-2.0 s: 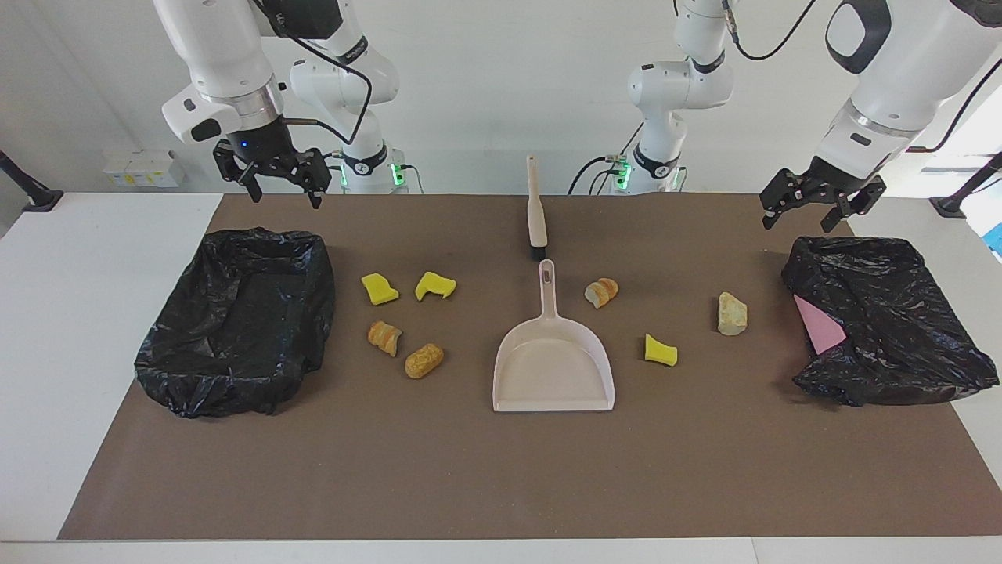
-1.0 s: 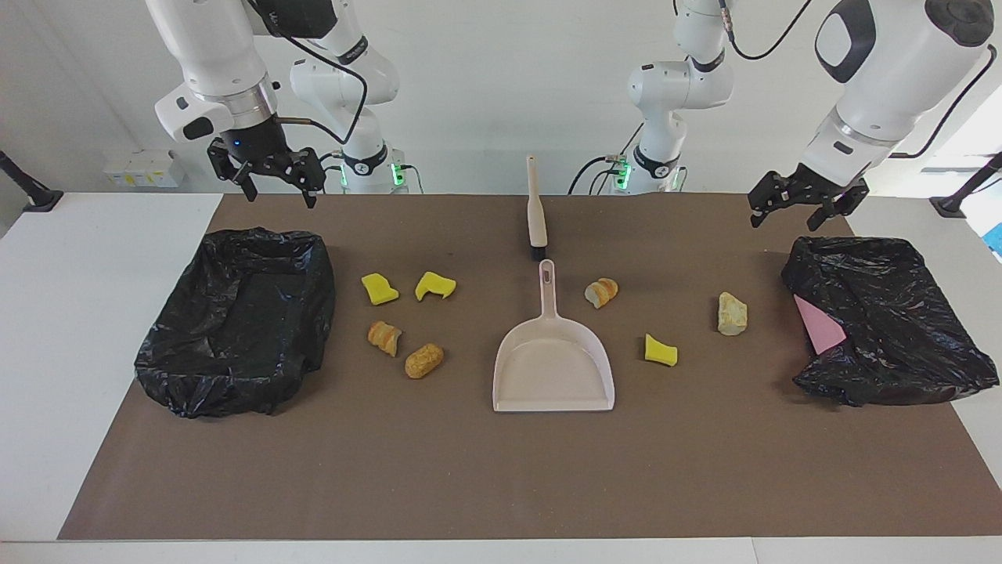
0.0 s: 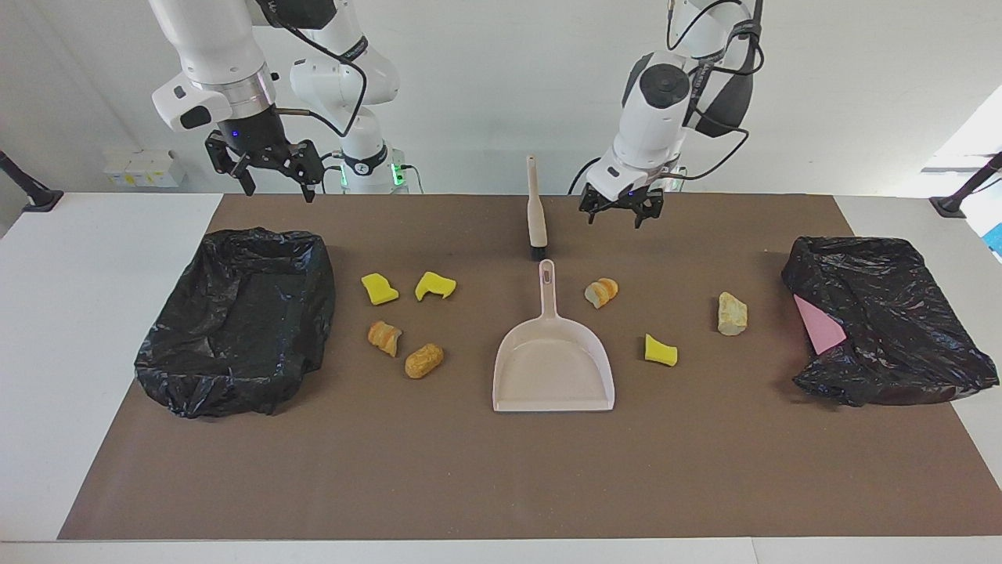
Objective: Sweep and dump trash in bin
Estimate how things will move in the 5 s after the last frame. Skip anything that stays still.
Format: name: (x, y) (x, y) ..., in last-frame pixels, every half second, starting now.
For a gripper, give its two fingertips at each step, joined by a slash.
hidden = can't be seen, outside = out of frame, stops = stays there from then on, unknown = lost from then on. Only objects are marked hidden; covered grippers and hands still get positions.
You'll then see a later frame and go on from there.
beige hand brush: (535, 213) (535, 213) (535, 213) (535, 213) (535, 213) (556, 217) (603, 235) (656, 248) (728, 264) (767, 282) (733, 297)
robot's left gripper: (591, 222)/(634, 226) (533, 210)/(571, 213) (515, 196)/(550, 199) (518, 189)/(545, 191) (527, 189)/(537, 190) (548, 191)/(558, 191) (588, 205)/(598, 204) (630, 213)/(641, 211) (704, 238)/(714, 235) (753, 257)/(763, 255) (717, 271)/(728, 271)
robot's right gripper: (254, 192)/(309, 199) (270, 208)/(325, 213) (376, 234)/(428, 237) (480, 256)/(527, 261) (517, 282)/(561, 284) (525, 298)/(568, 298) (524, 303)/(563, 304) (538, 305)/(553, 305) (539, 302)/(553, 302) (514, 306)/(527, 302) (485, 315)/(494, 305)

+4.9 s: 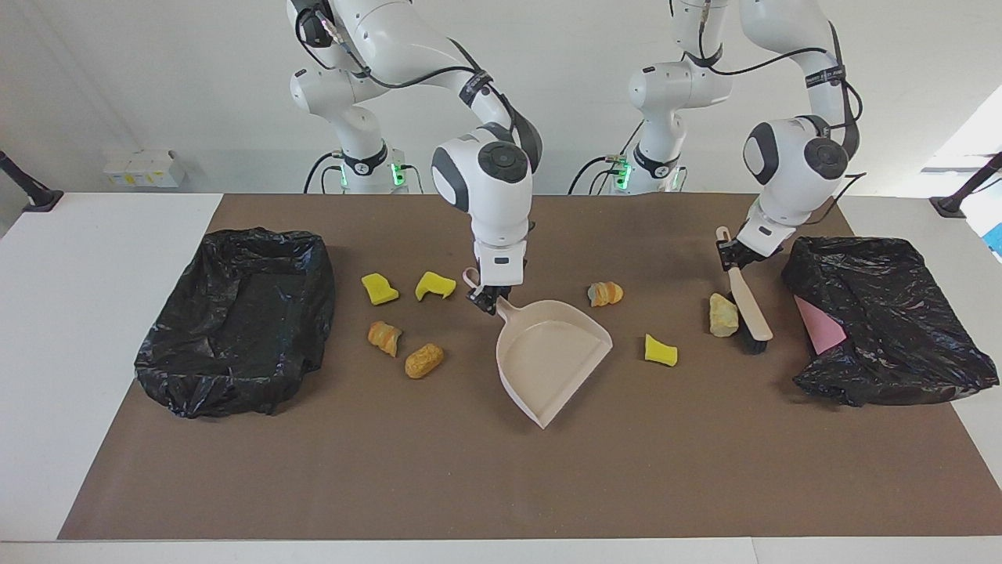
pale pink dustpan: (545, 349) (526, 329) (514, 306) (515, 300) (517, 296) (517, 296) (517, 296) (517, 296) (517, 296) (517, 296) (505, 303)
beige hand brush: (744, 296) (677, 302) (644, 293) (645, 291) (621, 285) (566, 273) (612, 297) (650, 326) (606, 309) (580, 288) (620, 294)
yellow sponge piece: (661, 351) (648, 349) (615, 345) (617, 347) (618, 348) (617, 348) (617, 348) (617, 348) (576, 327) (544, 310) (532, 316)
pale beige chunk: (723, 315) (655, 316) (618, 303) (620, 303) (597, 298) (540, 288) (530, 288) (531, 290) (531, 290) (529, 287) (518, 293)
orange and white bread piece: (604, 293) (604, 293) (598, 293) (598, 293) (580, 287) (534, 274) (524, 271) (524, 271) (524, 271) (524, 270) (517, 275)
robot's left gripper: (725, 269)/(736, 268) (674, 273)/(685, 275) (646, 265)/(657, 268) (654, 264)/(665, 265) (612, 252)/(622, 252) (547, 236)/(557, 238) (598, 261)/(608, 263) (644, 295)/(655, 297) (609, 276)/(619, 279) (576, 252)/(586, 255) (619, 267)/(630, 268)
robot's right gripper: (490, 313)/(500, 304) (471, 312)/(476, 300) (460, 299)/(461, 288) stops

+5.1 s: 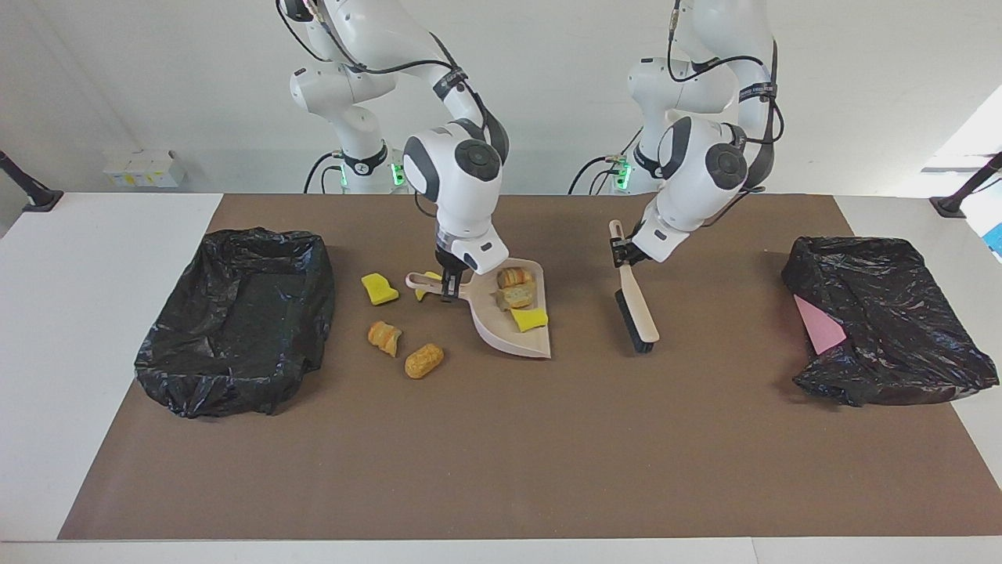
pale pink dustpan: (501, 306) (441, 292) (329, 278) (234, 270) (199, 268) (210, 272) (214, 267) (212, 262) (236, 263) (312, 289) (411, 331)
beige hand brush: (632, 296) (585, 268) (552, 248) stops
yellow sponge piece: (529, 318) (472, 306) (361, 289) (262, 281) (233, 282) (250, 291) (276, 298) (271, 306) hidden (271, 306) (271, 306)
pale beige chunk: (515, 295) (459, 282) (353, 267) (260, 259) (227, 261) (241, 269) (278, 277) (282, 288) hidden (282, 288) (282, 288)
orange and white bread piece: (515, 277) (459, 263) (360, 246) (273, 241) (238, 243) (252, 251) (280, 256) (282, 262) hidden (274, 258) (274, 258)
robot's left gripper: (617, 266)/(627, 265) (568, 238)/(578, 237) (536, 220)/(546, 219) (564, 245)/(597, 241) (633, 267)/(672, 265) (707, 259)/(751, 262) (747, 247)/(798, 249) (774, 242)/(826, 243) (750, 239)/(803, 242) stops
robot's right gripper: (447, 301)/(449, 289) (377, 289)/(379, 276) (257, 273)/(263, 260) (158, 261)/(165, 249) (118, 254)/(125, 241) (129, 249)/(137, 236) (148, 235)/(155, 223) (121, 214)/(130, 202) (137, 204)/(146, 193) (232, 240)/(244, 231) (364, 273)/(379, 267)

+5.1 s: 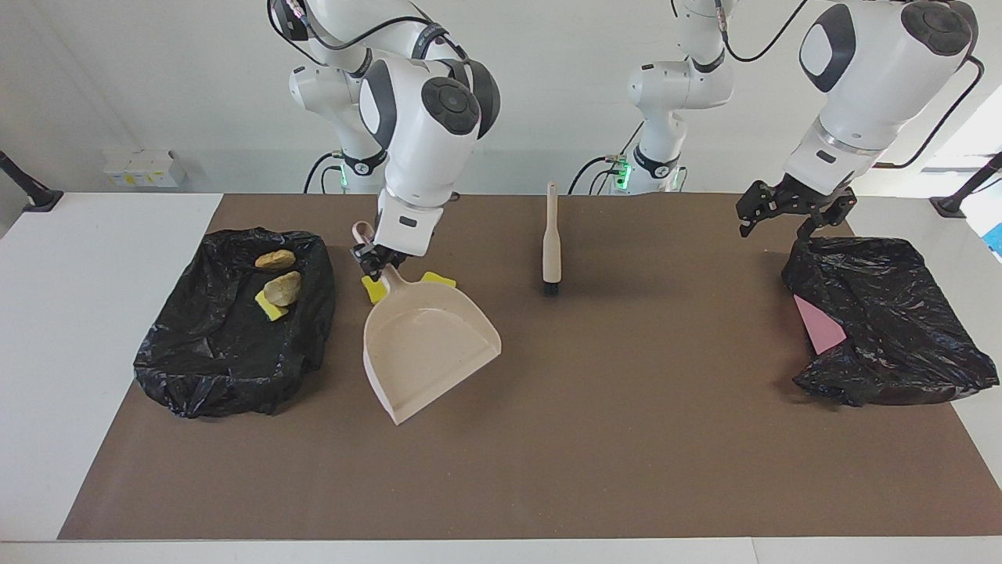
pale pink dustpan: (423, 337) (492, 366) (545, 377) (558, 370) (568, 367) stops
robot's left gripper: (746, 233)/(800, 236) (746, 233)/(800, 236) (746, 232)/(799, 235) (745, 232)/(798, 235) (745, 232)/(798, 235) (744, 232)/(798, 235) (743, 232)/(796, 235) (701, 250)/(754, 255) (622, 286)/(671, 291) (564, 304)/(609, 308) (541, 307)/(584, 309)
robot's right gripper: (375, 278)/(389, 271) (464, 301)/(480, 299) (534, 316)/(549, 317) (553, 310)/(568, 311) (555, 309)/(569, 309) (553, 308)/(570, 307) (552, 280)/(580, 279) (551, 226)/(581, 228) (542, 205)/(570, 207) (541, 197)/(567, 200) (548, 195)/(565, 197)

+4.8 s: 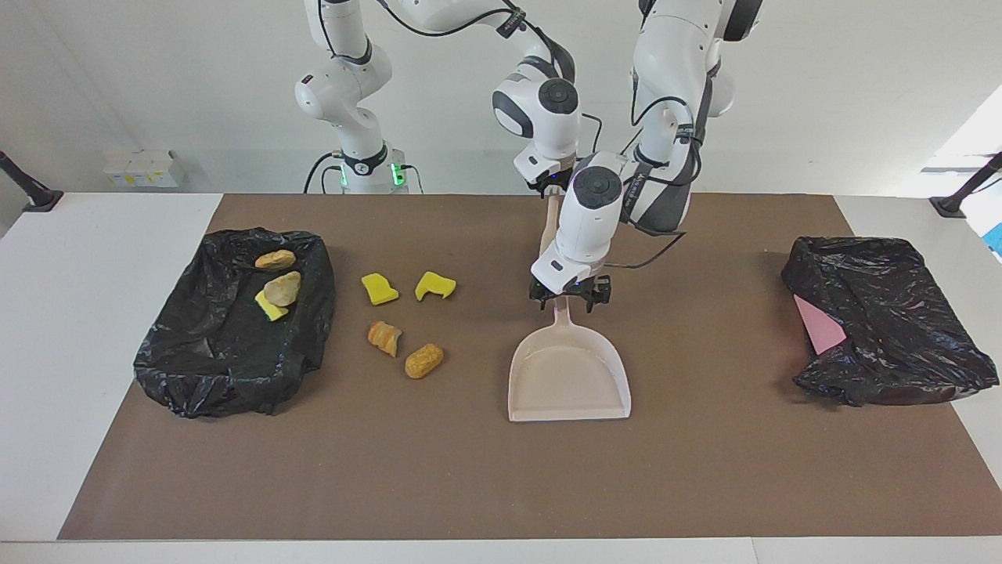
pale pink dustpan: (568, 367) (571, 367) (594, 370) (645, 361) (671, 351) (662, 335) (642, 317) (604, 296) (577, 293) stops
beige hand brush: (548, 246) (547, 243) (544, 239) (491, 220) (415, 234) (379, 239) (369, 243) (396, 259) (449, 269) (488, 262) (518, 261)
yellow sponge piece: (379, 288) (379, 288) (379, 288) (379, 288) (379, 288) (379, 288) (383, 290) (402, 300) (449, 314) (487, 318) (493, 318)
notched yellow sponge piece: (435, 285) (435, 285) (435, 285) (435, 285) (435, 285) (435, 285) (435, 285) (437, 285) (467, 282) (504, 277) (536, 282)
robot's left gripper: (544, 308)/(586, 310) (548, 307)/(577, 308) (576, 309)/(590, 309) (635, 297)/(650, 298) (689, 285)/(704, 291) (705, 283)/(717, 293) (703, 283)/(711, 296) (661, 274)/(666, 286) (631, 269)/(635, 280) (626, 268)/(630, 279) (622, 271)/(626, 281)
robot's right gripper: (544, 196)/(567, 199) (550, 199)/(564, 201) (552, 199)/(562, 200) (509, 173)/(519, 176) (432, 185)/(442, 190) (396, 195)/(406, 200) (387, 198)/(396, 203) (418, 211)/(428, 216) (467, 220)/(477, 224) (498, 218)/(508, 220) (533, 214)/(544, 215)

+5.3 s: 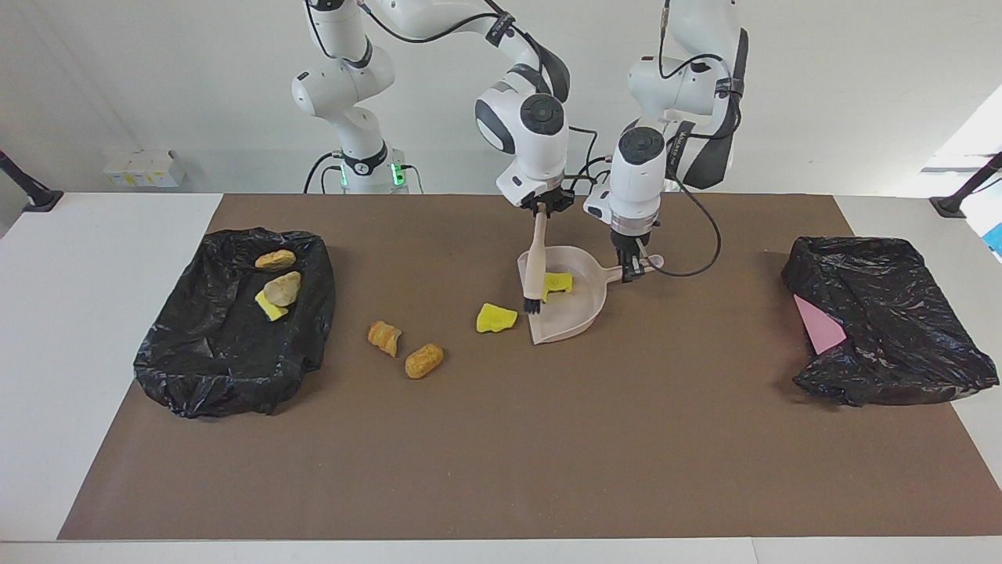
beige hand brush: (535, 260) (484, 283) (413, 300) (377, 313) (385, 313) (433, 304) (487, 287) (517, 276) (480, 296) (424, 349) (431, 376)
yellow sponge piece: (496, 318) (496, 318) (496, 318) (496, 318) (496, 318) (503, 316) (534, 307) (571, 306) stops
golden croissant piece: (384, 337) (384, 337) (384, 337) (384, 337) (398, 337) (448, 326) (507, 308) (540, 299) stops
golden oval bread roll: (424, 360) (424, 360) (424, 360) (424, 360) (429, 361) (444, 363) stops
robot's right gripper: (536, 215)/(547, 216) (491, 237)/(501, 239) (425, 247)/(436, 251) (383, 257)/(394, 261) (381, 262)/(392, 264) (429, 253)/(440, 253) (470, 240)/(481, 238) (500, 230)/(511, 227) (466, 245)/(477, 244) (401, 299)/(413, 298) (403, 319)/(415, 316)

